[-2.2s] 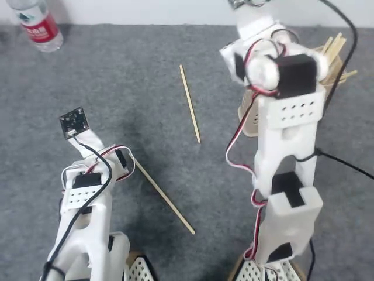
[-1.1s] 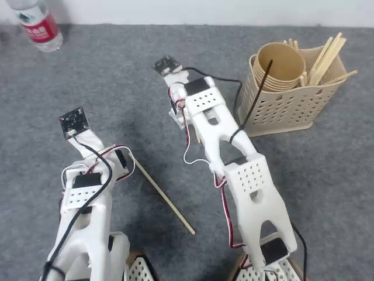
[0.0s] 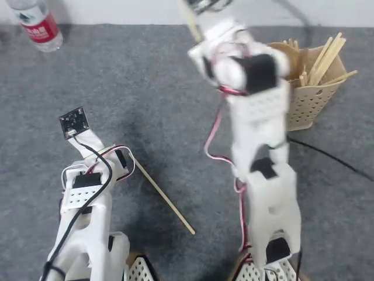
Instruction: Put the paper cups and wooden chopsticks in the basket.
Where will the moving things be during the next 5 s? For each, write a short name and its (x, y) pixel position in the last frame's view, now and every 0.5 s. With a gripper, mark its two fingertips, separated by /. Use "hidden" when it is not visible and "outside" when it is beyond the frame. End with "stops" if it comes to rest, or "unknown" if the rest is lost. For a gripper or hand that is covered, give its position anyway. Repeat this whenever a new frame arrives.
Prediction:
wooden chopstick: (209, 59) (304, 36) (335, 59) (333, 50) (331, 47) (333, 48) (331, 52) (328, 69) (325, 75) stops
left gripper: (111, 176)/(118, 172) (111, 176)/(118, 172) (111, 176)/(118, 172) (111, 176)/(118, 172) (111, 176)/(118, 172) (111, 176)/(118, 172) (111, 176)/(118, 172) (111, 176)/(118, 172) (101, 173)/(108, 168) (47, 187)/(55, 182) (24, 221)/(30, 217)
right gripper: (210, 63)/(215, 60) (299, 16)/(308, 15) (330, 61)/(339, 62) (328, 48)/(337, 49) (328, 43)/(335, 44) (330, 44)/(337, 45) (327, 50)/(334, 52) (327, 55)/(357, 58) (267, 80)/(307, 76) (191, 137)/(220, 123) (158, 182)/(176, 166)

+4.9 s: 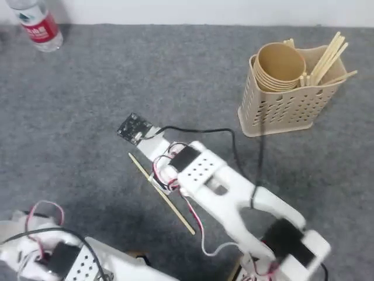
wooden chopstick: (162, 194) (162, 194) (164, 186) (183, 125) (243, 73) (320, 66) (332, 49) (333, 45) (332, 44) hidden hidden
left gripper: (23, 218)/(30, 214) (25, 234)/(30, 229) (25, 234)/(30, 229) (28, 233)/(34, 228) (63, 190)/(70, 184) (120, 158)/(126, 155) (121, 164)/(127, 162) (125, 165)/(131, 164) (129, 164)/(134, 164) stops
right gripper: (159, 179)/(178, 162) (153, 198)/(168, 183) (157, 185)/(161, 181) (179, 124)/(183, 120) (234, 65)/(244, 62) (314, 67)/(324, 68) (329, 35)/(338, 36) (330, 32)/(339, 33) (326, 36)/(338, 37) (310, 36)/(342, 38) (286, 48)/(326, 44)

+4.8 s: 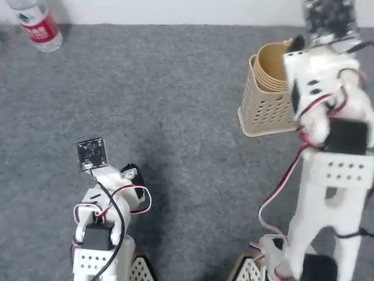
wooden chopstick: hidden (323, 74) (323, 74) (305, 85) (284, 97) (266, 100) (255, 89) (253, 83) stops
wooden chopstick: hidden (320, 73) (320, 73) (303, 82) (283, 94) (266, 97) (254, 85) (252, 79) stops
beige plastic basket: (289, 93) (289, 93) (289, 93) (269, 98) (246, 103) (230, 105) (225, 102) (222, 101) stops
stack of paper cups: (278, 71) (278, 71) hidden hidden hidden (219, 86) (208, 81) (203, 80) stops
left gripper: (129, 164)/(134, 164) (129, 164)/(134, 164) (129, 164)/(134, 164) (129, 164)/(134, 164) (129, 164)/(134, 164) (129, 164)/(134, 164) (129, 164)/(134, 164) (129, 164)/(134, 164) (128, 164)/(134, 163) (128, 164)/(133, 163) (124, 174)/(130, 173)
right gripper: (300, 36)/(345, 38) (266, 64)/(298, 54) (251, 76)/(275, 67) (233, 83)/(251, 77) (213, 90)/(225, 88) (195, 94)/(204, 93) (181, 91)/(197, 89) (178, 56)/(210, 50) (233, 63)/(265, 59) (301, 110)/(326, 111) (285, 158)/(301, 160)

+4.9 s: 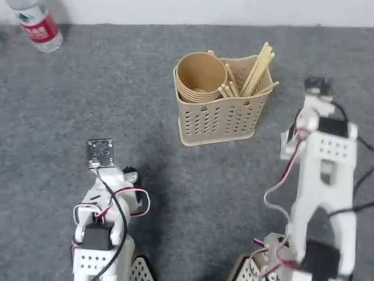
left gripper: (126, 168)/(132, 168) (115, 196)/(120, 194) (114, 197)/(120, 194) (118, 196)/(124, 194) (118, 197)/(124, 196) (117, 197)/(123, 198) (117, 197)/(123, 198) (117, 197)/(123, 198) (117, 197)/(123, 198) (117, 197)/(122, 196) (115, 197)/(121, 196)
right gripper: (286, 151)/(304, 153) (279, 186)/(289, 188) (273, 185)/(279, 186) (266, 189)/(272, 189) (263, 188)/(269, 188) stops

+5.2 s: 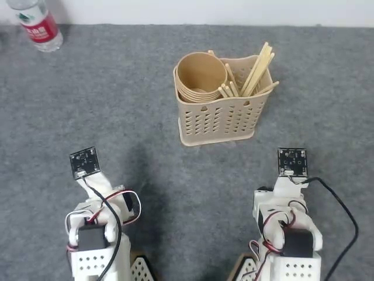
right gripper: (263, 188)/(269, 188) (257, 194)/(263, 193) (257, 196)/(263, 196) stops

